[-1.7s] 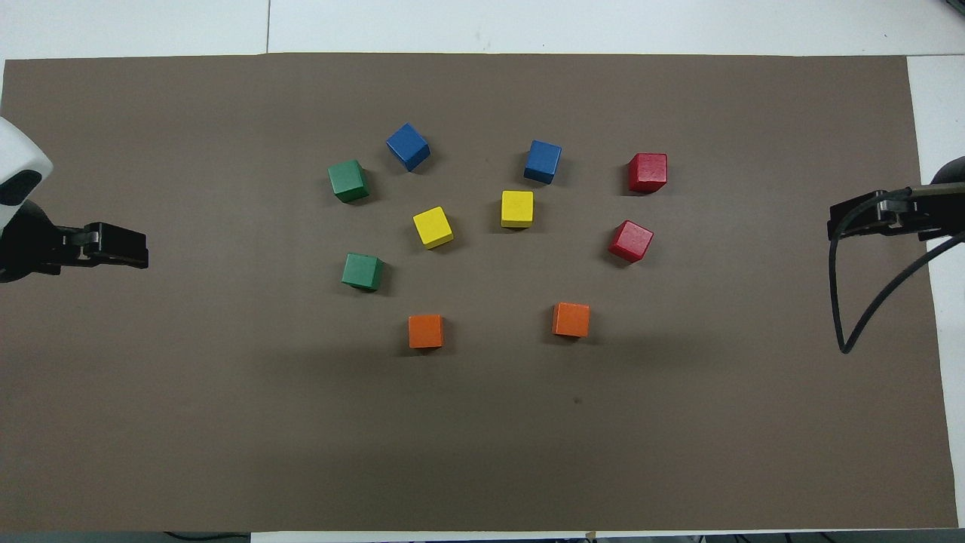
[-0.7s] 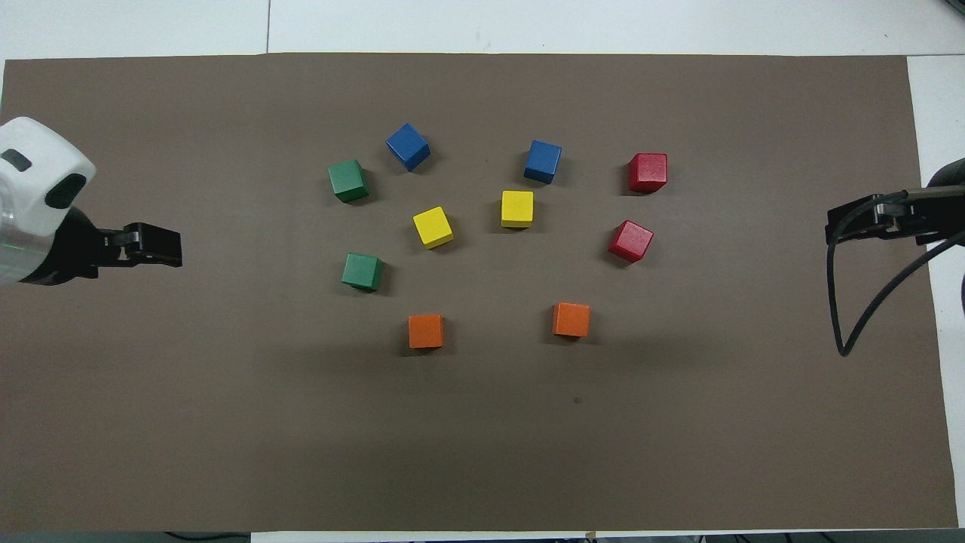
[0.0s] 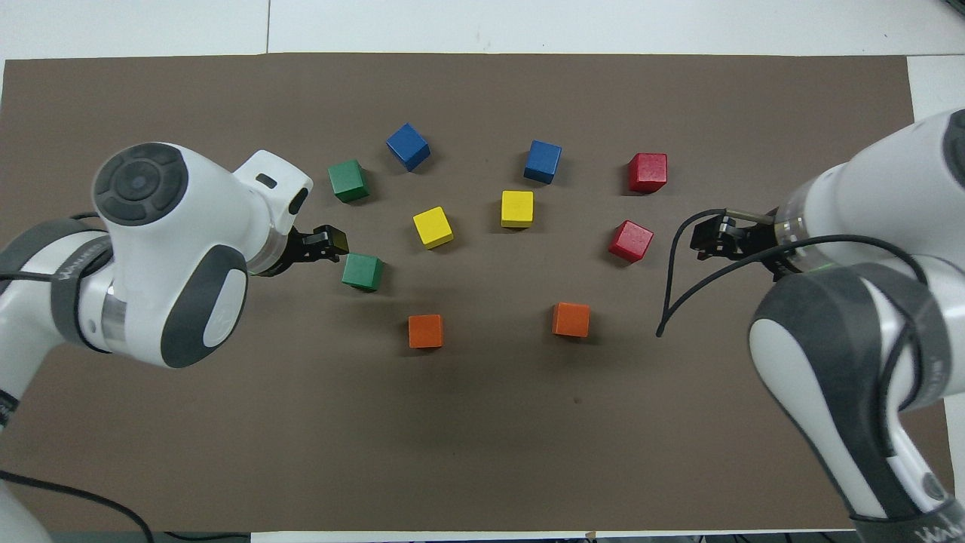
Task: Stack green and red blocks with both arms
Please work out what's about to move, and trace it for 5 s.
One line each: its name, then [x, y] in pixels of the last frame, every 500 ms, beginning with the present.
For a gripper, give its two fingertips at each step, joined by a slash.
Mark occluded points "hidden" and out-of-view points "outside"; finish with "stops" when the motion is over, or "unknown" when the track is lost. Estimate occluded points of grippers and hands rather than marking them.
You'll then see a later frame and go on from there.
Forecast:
green block: [362, 271] [362, 271] [362, 271] [311, 262] [230, 245] [201, 236] [209, 237] stops
red block: [630, 241] [630, 241] [630, 241] [630, 242] [629, 242] [662, 231] [719, 216] [730, 218] [730, 217] hidden hidden
robot's left gripper: [344, 253]/[286, 265] [384, 260]/[332, 269] [378, 262]/[340, 269] [350, 263]/[319, 269] [215, 236]/[182, 238] [216, 229]/[184, 230] [219, 231]/[186, 233] [228, 191]/[171, 200] [355, 163]/[307, 187] [354, 157]/[307, 181] [366, 164]/[320, 186]
robot's right gripper: [748, 273]/[683, 251] [691, 258]/[638, 237] [661, 253]/[611, 232] [653, 250]/[605, 229] [642, 246]/[613, 233] [660, 239]/[631, 228] [751, 216]/[719, 209] [742, 215]/[712, 212] [763, 200]/[707, 194] [701, 174]/[643, 167] [683, 162]/[629, 158]

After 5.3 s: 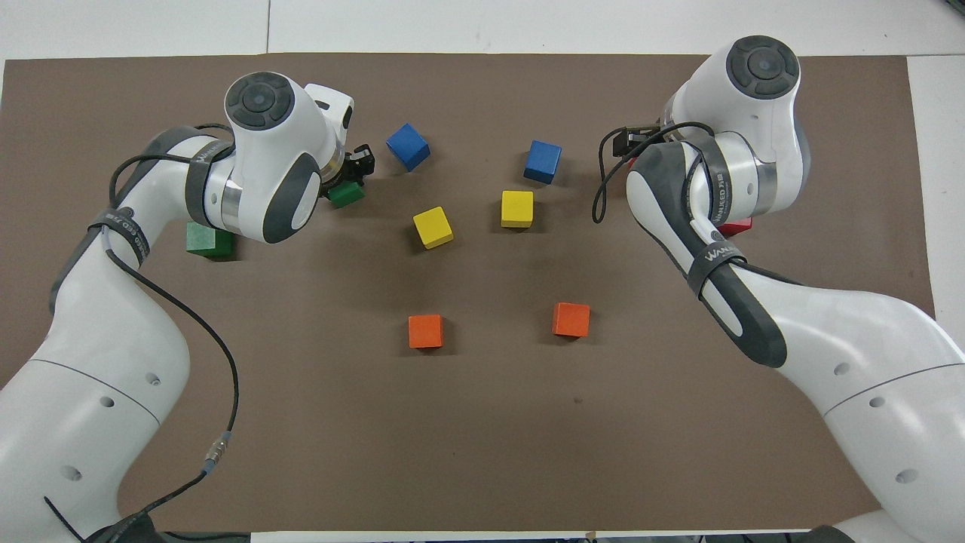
green block: [344, 187] [295, 186] [168, 218] [190, 232] stops
red block: [648, 172] hidden hidden hidden [722, 180] [737, 184] [742, 203] stops
robot's left gripper: [356, 178]/[328, 191] [282, 181]/[248, 190] [194, 218]/[160, 221] [208, 226]/[176, 230] [208, 227]/[176, 231] [217, 226]/[167, 231] [162, 222]/[96, 229] [126, 239]/[49, 246] [137, 247]/[60, 252] [130, 254]/[51, 260] [133, 252]/[53, 256]
robot's right gripper: [680, 156]/[627, 155] [673, 154]/[621, 155] [664, 168]/[621, 169] [658, 170]/[629, 171] [721, 174]/[688, 173] [761, 185]/[728, 183] [754, 193]/[722, 191] [751, 197]/[720, 195] [761, 201]/[712, 194] [804, 176]/[739, 170] [891, 206]/[811, 210]

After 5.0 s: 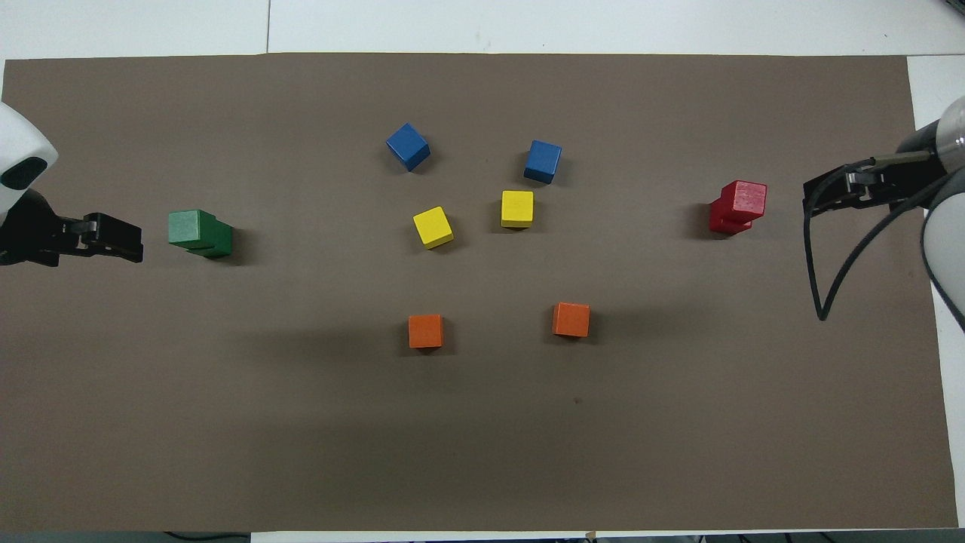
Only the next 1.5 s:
robot's right gripper: [890, 205]/[809, 208] [907, 236]/[822, 240] [917, 242]/[833, 245] [920, 242]/[835, 244]

